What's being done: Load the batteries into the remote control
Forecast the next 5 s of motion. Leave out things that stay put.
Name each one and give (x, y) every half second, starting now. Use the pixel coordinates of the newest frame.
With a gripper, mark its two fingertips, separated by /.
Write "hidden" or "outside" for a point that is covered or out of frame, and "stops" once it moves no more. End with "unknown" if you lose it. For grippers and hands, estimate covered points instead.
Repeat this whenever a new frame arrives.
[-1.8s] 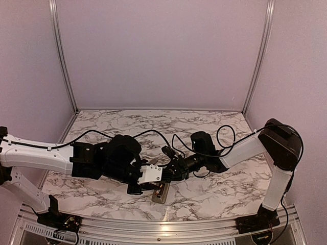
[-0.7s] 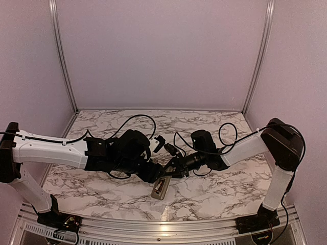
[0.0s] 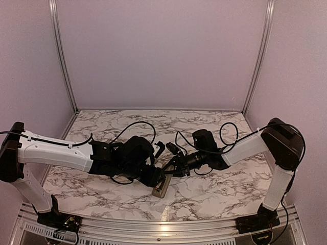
grey remote control: (163, 182) (163, 181) (163, 181) (164, 183) (163, 186) (162, 189) (162, 189) (161, 188) (161, 188) (161, 188) (164, 181)
robot's left gripper: (154, 173)/(164, 178) (155, 177)/(163, 181) (154, 177)/(163, 183) (146, 159)/(161, 172) (150, 180)/(150, 190) (157, 192)/(155, 199) (157, 192)/(156, 198) (158, 193)/(157, 198) (158, 194)/(157, 198) (160, 193)/(160, 196) (155, 176)/(156, 193)
robot's right gripper: (162, 172)/(163, 173) (162, 171)/(163, 173) (162, 171)/(163, 173) (163, 173)/(164, 175) (160, 177)/(161, 178) (159, 178)/(160, 179) (159, 178)/(160, 180) (159, 178)/(160, 180) (159, 178)/(160, 180) (159, 179)/(160, 180) (164, 172)/(165, 174)

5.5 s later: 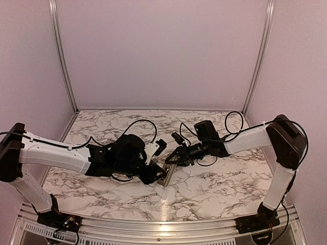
grey remote control: (168, 171) (172, 162) (177, 152) (186, 148) (196, 145) (197, 146) (194, 147) (191, 147) (180, 156) (170, 173) (167, 185)
small copper and black battery: (165, 174) (167, 167) (170, 160) (169, 165) (169, 166) (169, 166) (169, 166) (169, 166) hidden (169, 166) (169, 166)
small copper and black battery: hidden hidden hidden hidden (116, 154) (116, 154) hidden hidden (120, 149) (133, 163) (154, 180)
robot's left gripper: (161, 170)/(166, 173) (142, 160)/(158, 166) (138, 156)/(155, 160) (145, 153)/(156, 158) (124, 145)/(133, 149) (118, 144)/(126, 147) (110, 149)/(115, 152) (113, 154)/(117, 156) (116, 160)/(117, 161) (132, 165)/(133, 165) (152, 187)/(153, 187)
robot's right gripper: (166, 162)/(168, 163) (173, 148)/(176, 148) (172, 146)/(176, 143) (186, 135)/(190, 133) (196, 138)/(199, 138) (197, 139)/(199, 139) (194, 140)/(196, 140) (192, 141)/(194, 141) (181, 146)/(183, 147) (167, 164)/(169, 166) (166, 174)/(167, 176)

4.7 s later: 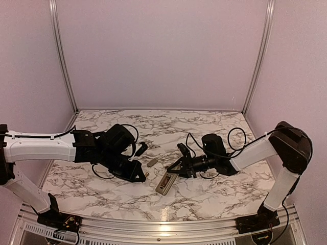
grey remote control: (169, 180) (166, 188) stops
small copper and black battery: (146, 176) (159, 183) (161, 188) (161, 187) (161, 188) (161, 189) (161, 191) hidden hidden hidden hidden
robot's left gripper: (143, 179)/(144, 180) (157, 186)/(159, 187) (158, 191)/(159, 191) (157, 189)/(161, 190) (154, 182)/(163, 185) (144, 167)/(149, 176) (153, 185)/(153, 190) (155, 193)/(155, 197) (157, 192)/(157, 197) (159, 193)/(158, 195) (159, 190)/(158, 194)
robot's right gripper: (168, 170)/(169, 173) (166, 179)/(167, 182) stops

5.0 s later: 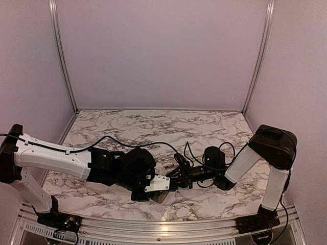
grey remote control: (165, 189) (164, 188) (164, 189) (164, 189) (164, 189) (165, 189) (164, 190) (164, 190) (165, 190) (169, 166) (174, 157)
small copper and black battery: hidden (160, 190) (160, 191) (161, 191) (161, 191) (161, 191) (161, 192) (160, 192) (162, 192) (166, 168) hidden
robot's left gripper: (159, 190)/(158, 194) (157, 186)/(157, 191) (152, 186)/(152, 190) (147, 176)/(148, 186) (154, 186)/(153, 193) (158, 191)/(157, 196) (159, 192)/(158, 196) (158, 193)/(158, 195) (159, 190)/(159, 195) (141, 147)/(151, 159) (132, 150)/(147, 156)
robot's right gripper: (164, 178)/(165, 181) (164, 177)/(165, 180) (164, 178)/(165, 181) (164, 179)/(165, 181) (164, 179)/(165, 181) (164, 179)/(165, 182) (164, 179)/(165, 182) (164, 179)/(165, 182) (164, 179)/(165, 182) (167, 151)/(169, 152) (170, 152)/(174, 150)

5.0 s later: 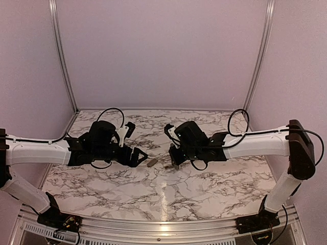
grey remote control: (174, 158) (178, 152) (202, 141) (202, 144) (200, 146) (193, 152) (185, 153) (177, 154) (174, 154) (175, 151) (174, 144)
small copper and black battery: hidden (167, 170) (167, 170) hidden hidden hidden hidden (148, 181) stops
robot's left gripper: (132, 151)/(147, 157) (135, 155)/(147, 161) (160, 164)/(165, 169) (164, 168)/(167, 171) (164, 171)/(166, 172) (146, 180)/(147, 182) (142, 165)/(150, 177) (167, 153)/(172, 161) (171, 156)/(172, 158) (170, 153)/(171, 155) (169, 145)/(172, 147)
robot's right gripper: (170, 152)/(174, 150) (176, 146)/(180, 144) (201, 134)/(205, 133) (200, 138)/(204, 137) (200, 138)/(203, 138) (192, 144)/(195, 144) (185, 147)/(187, 147) (176, 148)/(176, 147) (174, 147)/(173, 145) (173, 137)/(172, 136) (173, 133)/(173, 133)

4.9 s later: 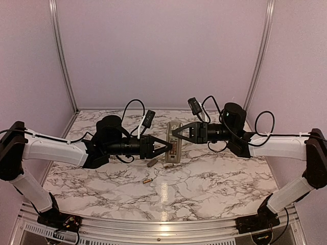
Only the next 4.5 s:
grey remote control: (174, 142) (180, 153) (184, 161) (187, 163) (185, 168) (176, 184) (168, 193) (166, 194) stops
robot's left gripper: (170, 145)/(172, 147) (146, 151)/(154, 157) (143, 176)/(146, 181) (146, 176)/(149, 182) (147, 183)/(148, 184) (152, 169)/(152, 171) (162, 192)/(161, 194) (165, 201)/(164, 203) stops
robot's right gripper: (173, 133)/(173, 133) (180, 141)/(181, 142) (182, 154)/(183, 155) (185, 154)/(186, 155) (186, 157)/(187, 158) (171, 175)/(172, 176) (159, 186)/(160, 187) (157, 187)/(158, 189) (155, 189)/(156, 191) (155, 192)/(156, 193)

